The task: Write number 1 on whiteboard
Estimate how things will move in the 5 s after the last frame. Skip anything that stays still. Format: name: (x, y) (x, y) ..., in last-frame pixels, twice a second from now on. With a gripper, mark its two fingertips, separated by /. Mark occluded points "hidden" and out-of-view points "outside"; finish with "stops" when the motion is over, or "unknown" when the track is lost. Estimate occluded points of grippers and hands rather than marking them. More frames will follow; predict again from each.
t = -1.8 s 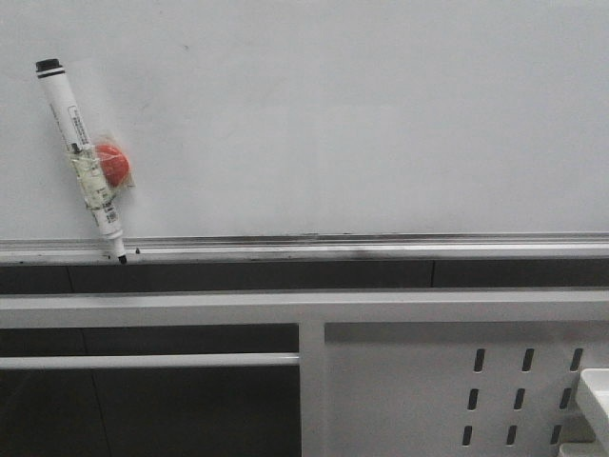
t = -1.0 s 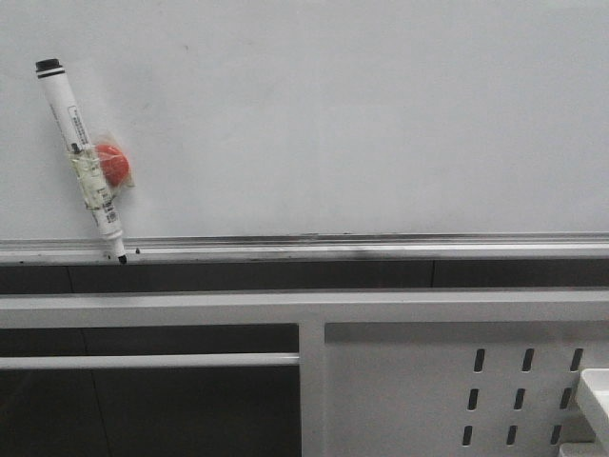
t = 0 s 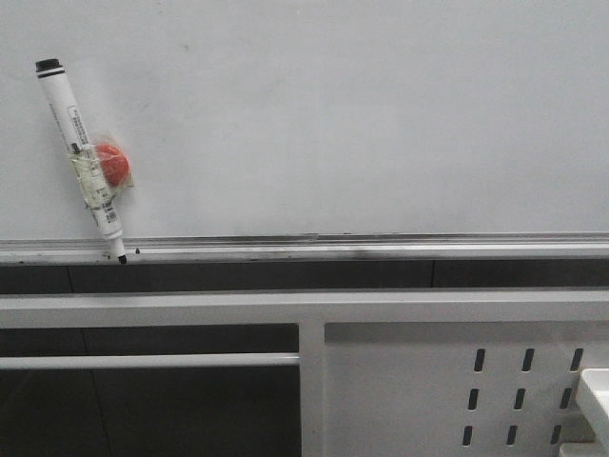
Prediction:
white marker with red magnet: (87, 158) (87, 158) (87, 158) (87, 158) (87, 158) (87, 158) (87, 158) (87, 158) (100, 178) (221, 204) (248, 206)
left gripper: outside outside outside outside outside outside (130, 223)/(84, 209) (133, 203)/(102, 196) (142, 229)/(116, 221) (245, 276)/(214, 256) (243, 272)/(221, 242)

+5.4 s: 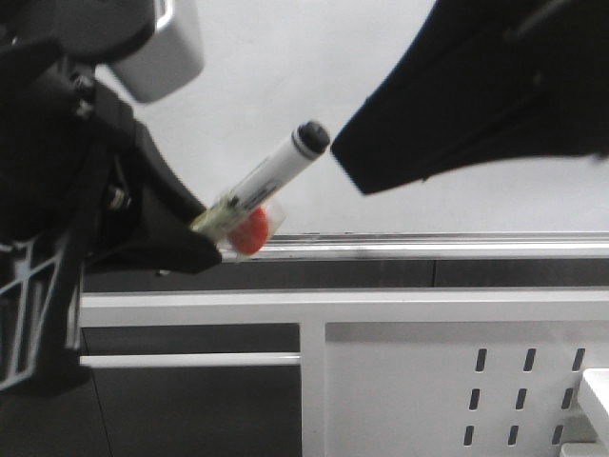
white marker with red magnet: (245, 201) (252, 177) (257, 176) (264, 176) (267, 180) (295, 187) (390, 148) (452, 71) (417, 40) (380, 10) (372, 68)
left gripper: (215, 257)/(203, 219) (224, 239)/(210, 196) (231, 238)/(217, 196) (238, 240)/(224, 196) (237, 243)/(219, 191) (208, 221)/(174, 145) (67, 90)/(31, 54) outside outside outside outside
right gripper: (348, 171)/(366, 143) (292, 165)/(309, 136) (249, 174)/(276, 143) (244, 174)/(274, 152) (261, 158)/(285, 154) (293, 159)/(316, 152) (425, 99)/(443, 87) (520, 21)/(535, 11) outside outside outside

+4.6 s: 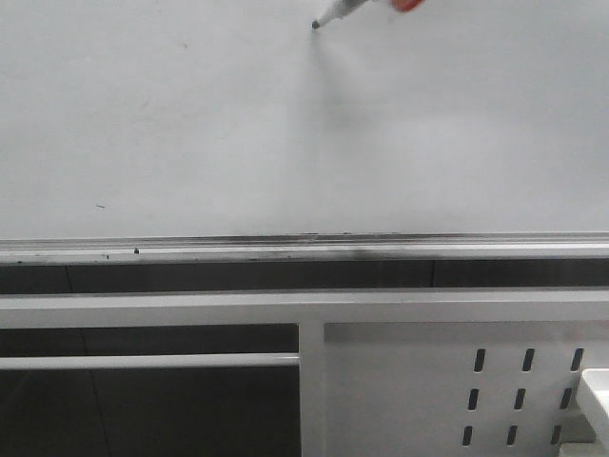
white marker with red magnet: (371, 3) (372, 88) (361, 130) (343, 143) (314, 137) (282, 126) (243, 117) (195, 113) (147, 109) (90, 103) (55, 104)
left gripper: outside outside outside (112, 149)/(90, 86) (157, 172)/(133, 112) (215, 202)/(187, 146) (235, 216)/(206, 168) (196, 203)/(168, 170) (157, 190)/(130, 173) (94, 206)/(98, 173) (60, 223)/(82, 177)
right gripper: outside (381, 82)/(403, 81) (367, 84)/(393, 81) (344, 87)/(375, 81) (314, 72)/(346, 65) (281, 52)/(315, 46) (261, 40)/(295, 33) outside outside outside outside

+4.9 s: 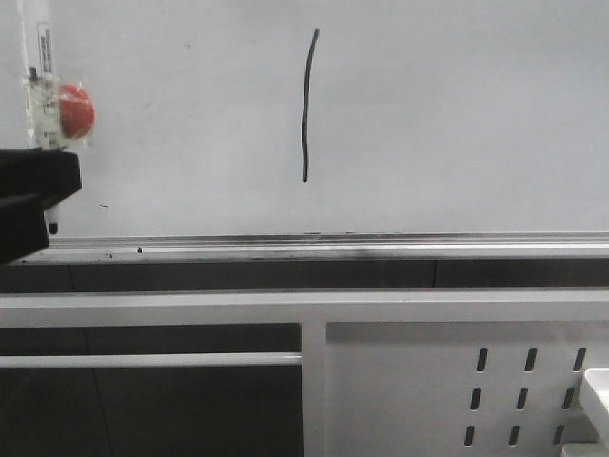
white marker with red magnet: (48, 98) (73, 118) (88, 127) (92, 126) stops
left gripper: (44, 224)/(76, 173) (99, 221)/(96, 187) (136, 217)/(113, 192) (148, 219)/(126, 192) (142, 246)/(146, 210) (108, 261)/(107, 233) (61, 271)/(41, 260) (82, 261)/(62, 251) (101, 246)/(82, 234) (64, 190)/(47, 177) (8, 99)/(0, 81)

